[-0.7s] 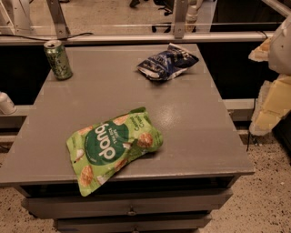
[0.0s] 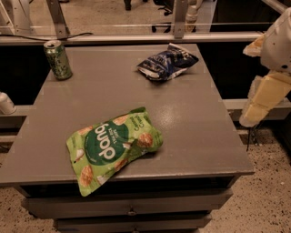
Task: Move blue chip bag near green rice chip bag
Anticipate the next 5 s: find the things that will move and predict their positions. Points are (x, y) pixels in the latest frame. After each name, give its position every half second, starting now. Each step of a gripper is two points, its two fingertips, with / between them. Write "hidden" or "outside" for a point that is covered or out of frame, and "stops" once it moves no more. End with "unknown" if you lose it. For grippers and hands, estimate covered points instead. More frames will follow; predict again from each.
blue chip bag: (167, 63) (167, 63) (167, 63) (167, 63) (167, 63) (165, 62) (163, 61) (165, 59) (165, 63) (165, 71) (163, 84)
robot gripper with yellow fingers: (245, 123)/(245, 52) (221, 100)/(228, 38) (201, 87)/(214, 35) (184, 80)/(199, 37) (173, 78)/(186, 43) (165, 76)/(175, 50) (165, 71)/(169, 57) (169, 64)/(173, 54) (172, 66)/(175, 56) (173, 74)/(176, 63) (173, 87)/(176, 75)

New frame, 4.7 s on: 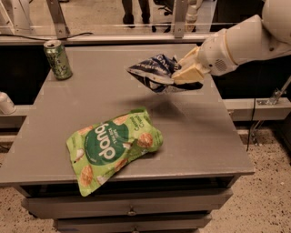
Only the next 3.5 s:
blue chip bag: (164, 76) (163, 88) (161, 100) (160, 109) (161, 110) (163, 112) (164, 113) (165, 114)
green rice chip bag: (111, 147) (108, 150) (104, 153) (101, 156) stops
robot gripper with yellow fingers: (173, 79)/(176, 68) (172, 91)/(176, 79) (171, 104)/(175, 91) (170, 113)/(174, 99) (171, 114)/(176, 98) (173, 132)/(179, 88) (187, 134)/(195, 76) (201, 131)/(209, 67)

